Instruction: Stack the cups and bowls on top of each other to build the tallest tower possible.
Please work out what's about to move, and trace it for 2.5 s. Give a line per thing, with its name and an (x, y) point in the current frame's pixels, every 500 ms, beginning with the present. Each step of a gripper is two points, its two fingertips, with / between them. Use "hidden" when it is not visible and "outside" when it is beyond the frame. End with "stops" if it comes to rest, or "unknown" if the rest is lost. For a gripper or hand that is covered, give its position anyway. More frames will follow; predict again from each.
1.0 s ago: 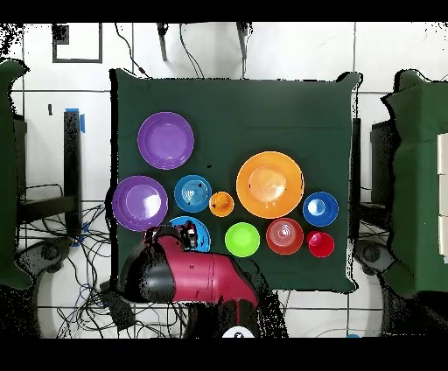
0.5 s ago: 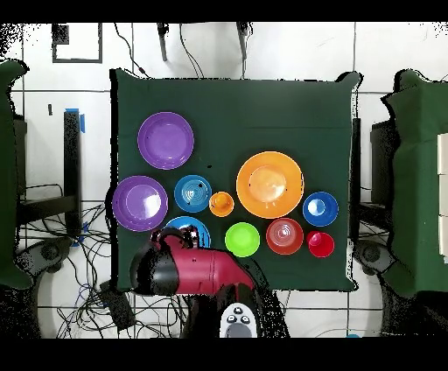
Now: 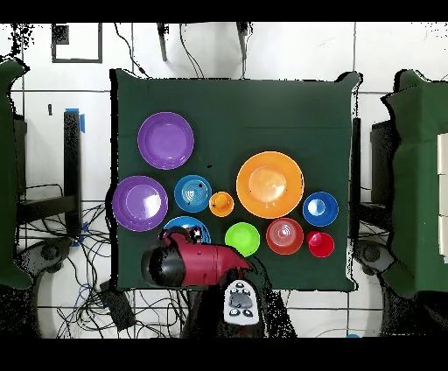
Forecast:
light blue bowl: (187, 240) (187, 240) (190, 237) (195, 234) (193, 232) (182, 230)
gripper: (182, 227)/(196, 226) (185, 224)/(198, 223) (187, 220)/(199, 219) (193, 216)/(206, 215) (195, 215)/(207, 215) (190, 205)/(203, 205)

